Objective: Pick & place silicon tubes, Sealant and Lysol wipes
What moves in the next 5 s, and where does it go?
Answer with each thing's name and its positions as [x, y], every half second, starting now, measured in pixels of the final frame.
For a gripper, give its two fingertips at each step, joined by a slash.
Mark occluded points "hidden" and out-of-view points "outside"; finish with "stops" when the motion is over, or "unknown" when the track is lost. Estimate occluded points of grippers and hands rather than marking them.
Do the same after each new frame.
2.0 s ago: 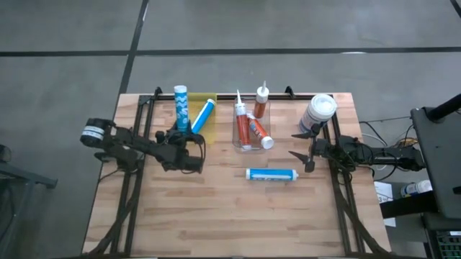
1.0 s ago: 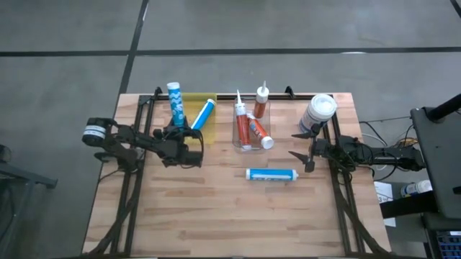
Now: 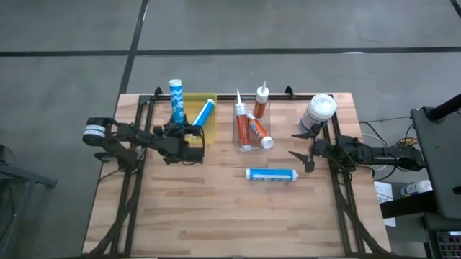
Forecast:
blue silicone tube: [177, 105] [185, 112] [191, 118] stops
blue silicone tube: [272, 174] [272, 174] [272, 174] [272, 174] [272, 174] [273, 174] [280, 177] [282, 179] [280, 179] [275, 194] [268, 177]
robot's left gripper: [176, 114]/[185, 114] [174, 113]/[187, 113] [176, 112]/[189, 113] [213, 117]/[223, 123] [240, 140]/[243, 150] [257, 157]/[258, 167] [270, 174]/[268, 183] [267, 176]/[267, 185] [266, 174]/[265, 185] [264, 189]/[260, 198] [258, 168]/[257, 177]

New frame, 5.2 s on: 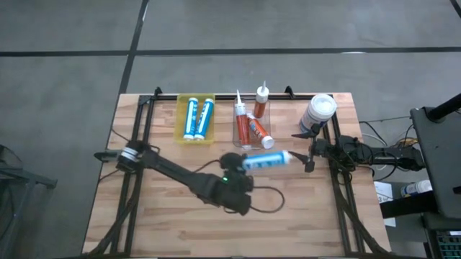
blue silicone tube: [264, 160] [215, 124] [187, 110] [177, 104] [179, 104] [184, 104] [187, 110] [190, 113] [196, 121] stops
robot's left gripper: [244, 153]/[246, 161] [200, 125]/[209, 131] [178, 115]/[188, 118] [175, 114]/[185, 115] [175, 114]/[185, 115] [178, 113]/[187, 115] [175, 113]/[191, 115] [175, 113]/[192, 116] [187, 113]/[204, 120] [188, 111]/[204, 122] [202, 129]/[211, 144]

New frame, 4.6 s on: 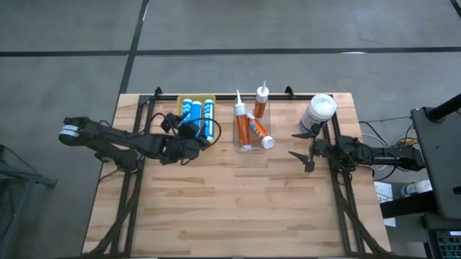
robot's left gripper: [189, 111]/[204, 122] [211, 135]/[215, 153] [218, 146]/[217, 164] [218, 145]/[217, 163] [201, 128]/[204, 147] [196, 125]/[199, 144] [202, 130]/[205, 147] [190, 128]/[191, 146] [176, 130]/[176, 148] [164, 139]/[158, 160] [172, 144]/[168, 165]

